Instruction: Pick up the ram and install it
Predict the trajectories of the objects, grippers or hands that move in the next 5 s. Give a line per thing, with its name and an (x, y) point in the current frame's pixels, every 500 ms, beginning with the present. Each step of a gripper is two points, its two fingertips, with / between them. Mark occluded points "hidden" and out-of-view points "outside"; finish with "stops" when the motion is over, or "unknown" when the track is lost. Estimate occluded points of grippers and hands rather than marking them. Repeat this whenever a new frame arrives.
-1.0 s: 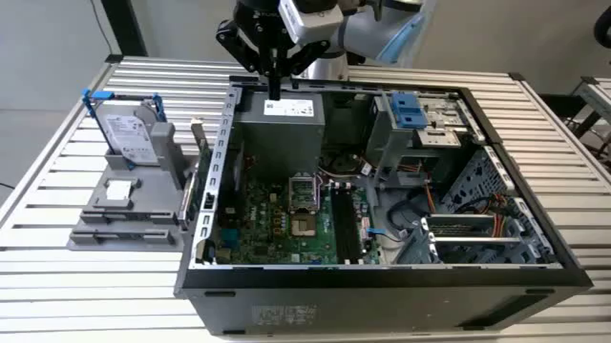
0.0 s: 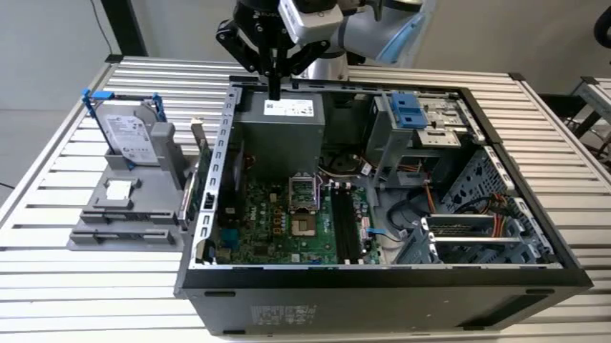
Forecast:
gripper: (275, 95)/(275, 95) (273, 95)/(273, 95) (268, 95)/(268, 95) (266, 95)/(266, 95) (266, 95)/(266, 95) (266, 95)/(266, 95) (263, 95)/(263, 95) (255, 95)/(255, 95) (249, 94)/(249, 94) stops

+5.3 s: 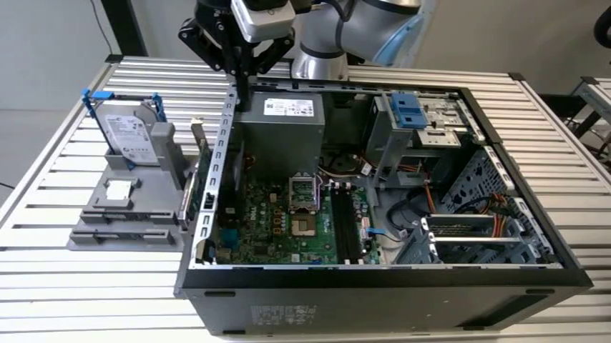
gripper: (245, 94)/(245, 94) (241, 94)/(241, 94) (237, 94)/(237, 94) (232, 94)/(232, 94) (228, 94)/(228, 94) (224, 94)/(224, 94) (220, 94)/(220, 94) (213, 93)/(213, 93) (205, 93)/(205, 93) (198, 93)/(198, 93) (191, 93)/(191, 93)

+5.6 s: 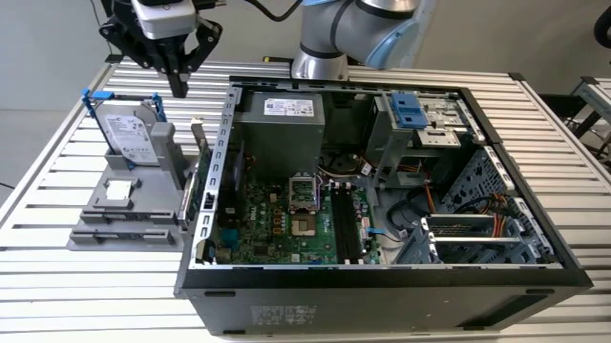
gripper: (181, 92)/(181, 92) (173, 92)/(173, 92) (166, 92)/(166, 92) (159, 91)/(159, 91) (151, 91)/(151, 91) (142, 90)/(142, 90) (133, 90)/(133, 90) (124, 89)/(124, 89) (115, 88)/(115, 88) (110, 88)/(110, 88) (107, 87)/(107, 87)

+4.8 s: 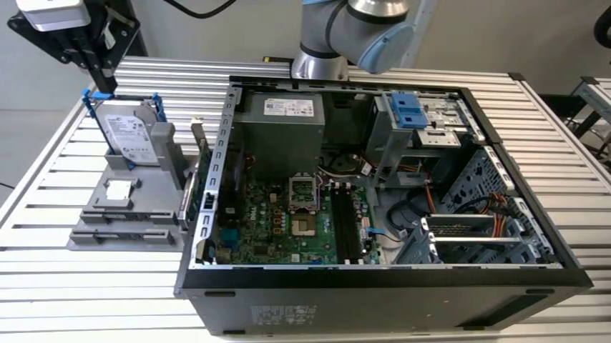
gripper: (109, 88)/(109, 88) (105, 87)/(105, 87) (101, 86)/(101, 86) (100, 86)/(100, 86) (93, 88)/(93, 88) (85, 91)/(85, 91) (80, 98)/(80, 98) (73, 107)/(73, 107) (66, 117)/(66, 117) (59, 127)/(59, 127) (54, 136)/(54, 136)

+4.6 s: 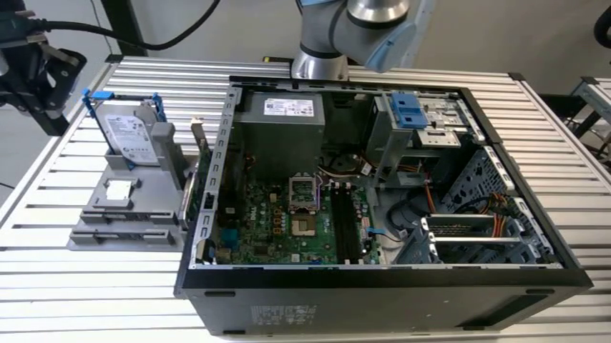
gripper: (58, 129)/(58, 129) (53, 137)/(53, 137) stops

